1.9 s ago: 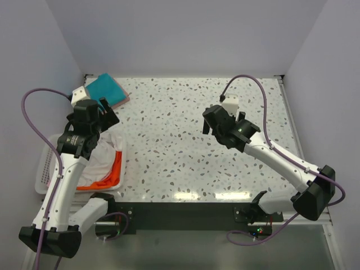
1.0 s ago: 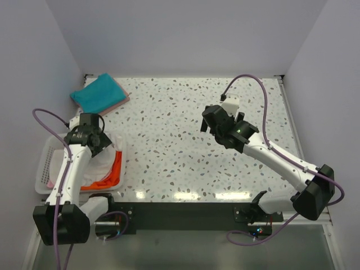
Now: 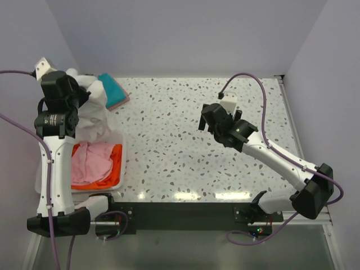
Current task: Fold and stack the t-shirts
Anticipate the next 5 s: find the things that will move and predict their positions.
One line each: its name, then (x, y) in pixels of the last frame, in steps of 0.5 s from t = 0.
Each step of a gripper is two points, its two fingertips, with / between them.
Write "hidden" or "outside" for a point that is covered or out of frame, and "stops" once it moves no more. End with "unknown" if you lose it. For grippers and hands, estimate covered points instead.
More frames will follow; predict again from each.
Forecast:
white t-shirt: (91, 110) (152, 79) (187, 132) (187, 133) (187, 133) (187, 133) (187, 133) (188, 133) (187, 130) (186, 127) (190, 132)
robot's left gripper: (83, 90)/(84, 89) (140, 44)/(140, 44) (138, 124)/(153, 119) (136, 127)/(151, 123) (139, 121)/(152, 119) (144, 116)/(157, 113) (155, 109)/(166, 107) (160, 110)/(170, 108) (163, 109)/(163, 109) (141, 104)/(141, 104) (138, 125)/(138, 125)
robot's right gripper: (205, 121)/(226, 125) (209, 115)/(230, 121) (220, 121)/(241, 128) (219, 134)/(239, 141) (227, 132)/(243, 141) (224, 120)/(239, 127) (224, 119)/(237, 126) (224, 117)/(238, 125) (225, 117)/(238, 125) (226, 121)/(240, 128) (225, 117)/(236, 122)

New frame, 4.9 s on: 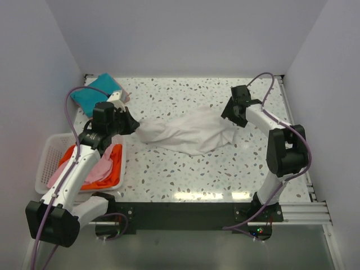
white t-shirt: (190, 132) (190, 132) (190, 132) (189, 132) (190, 116) (192, 79) (187, 80) (193, 106) (192, 88) (202, 87) (201, 118)
robot's left gripper: (139, 124)/(139, 124) (136, 127)/(136, 127) (135, 127)/(135, 127) (136, 127)/(136, 127) (136, 91)/(136, 91) (120, 23)/(120, 23) (80, 8)/(80, 8) (136, 24)/(136, 24) (130, 27)/(130, 27) (102, 25)/(102, 25) (135, 25)/(135, 25)
robot's right gripper: (226, 118)/(237, 124) (224, 113)/(232, 116) (226, 114)/(230, 116) (227, 116)/(227, 116) (239, 99)/(239, 99) (267, 48)/(267, 48) (310, 45)/(310, 45) (279, 53)/(279, 53) (285, 59)/(285, 59) (329, 63)/(329, 63) (302, 61)/(302, 61)

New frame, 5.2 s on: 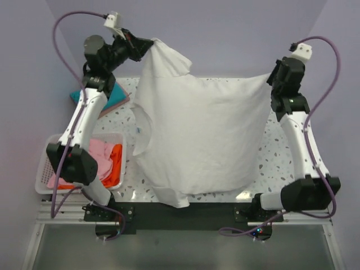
white t-shirt: (197, 130) (203, 154) (203, 155) (203, 155) (203, 154) (203, 151) (202, 141) (202, 127) stops
robot's left gripper: (152, 42)/(152, 42) (154, 73)/(166, 72) (155, 104)/(169, 103) (156, 130)/(172, 129) (156, 138)/(171, 136) (159, 130)/(174, 129) (163, 111)/(177, 110) (166, 100)/(179, 100) (165, 99)/(177, 99) (158, 123)/(172, 122) (164, 124)/(178, 123)
robot's right gripper: (279, 71)/(279, 71) (255, 81)/(273, 87) (248, 110)/(266, 117) (227, 137)/(244, 144) (223, 140)/(240, 147) (225, 140)/(242, 147) (222, 128)/(238, 134) (222, 113)/(238, 119) (225, 114)/(241, 120) (240, 140)/(257, 148) (242, 154)/(259, 165)

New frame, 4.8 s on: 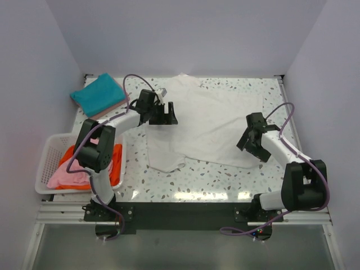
robot's left gripper: (163, 123)/(177, 123) (164, 124)/(177, 124) (163, 124)/(176, 123) (163, 121)/(177, 120) (163, 120)/(177, 120) (163, 120)/(177, 120) (158, 123)/(173, 123) (156, 122)/(171, 122) (156, 124)/(170, 124) (154, 128)/(169, 128) (150, 132)/(165, 133)
robot's right gripper: (243, 150)/(260, 160) (242, 159)/(257, 170) (249, 159)/(254, 162) (257, 154)/(257, 154) (260, 143)/(263, 145) (256, 158)/(262, 161) (253, 168)/(258, 171) (257, 168)/(262, 171) (256, 164)/(260, 167) (257, 166)/(258, 167) (259, 163)/(259, 163)

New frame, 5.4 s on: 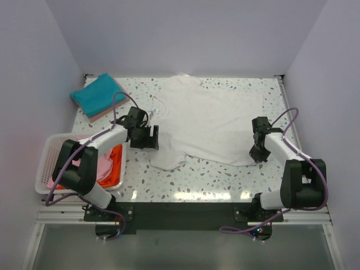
robot's left gripper: (144, 148)/(158, 148) (149, 159)/(161, 158) (157, 159)/(157, 159) (153, 156)/(158, 155) (145, 162)/(154, 161) (147, 173)/(156, 172) (151, 173)/(157, 172) (154, 172)/(154, 172) (153, 172)/(153, 172) (160, 151)/(160, 151) (171, 123)/(171, 123)
robot's right gripper: (257, 161)/(257, 161) (257, 161)/(257, 161) (258, 158)/(258, 158) (258, 156)/(258, 156) (258, 157)/(258, 157) (258, 157)/(258, 157) (258, 156)/(258, 156) (259, 157)/(259, 157) (260, 162)/(260, 162) (260, 155)/(260, 155) (258, 144)/(258, 144)

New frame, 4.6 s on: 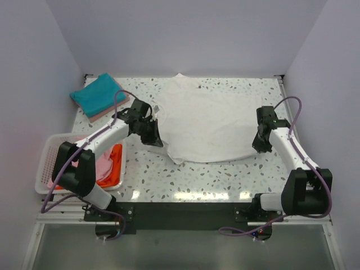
white t-shirt: (204, 123) (204, 118) (205, 115) (205, 114) (205, 114) (205, 114) (205, 114) (204, 114) (202, 118) (199, 127) (198, 130)
robot's left gripper: (163, 146)/(163, 146) (171, 118)/(171, 118) (165, 106)/(165, 106) (166, 103)/(166, 103) (166, 103)/(166, 102) (159, 104)/(168, 99) (160, 123)/(170, 118) (157, 127)/(167, 124) (153, 132)/(165, 130) (149, 144)/(161, 142) (161, 136)/(173, 136)
robot's right gripper: (260, 151)/(260, 151) (258, 140)/(258, 140) (260, 131)/(260, 131) (260, 129)/(260, 129) (260, 126)/(260, 126) (257, 117)/(267, 121) (245, 130)/(255, 135) (242, 138)/(252, 143) (242, 142)/(252, 147) (239, 156)/(250, 161) (241, 150)/(251, 155)

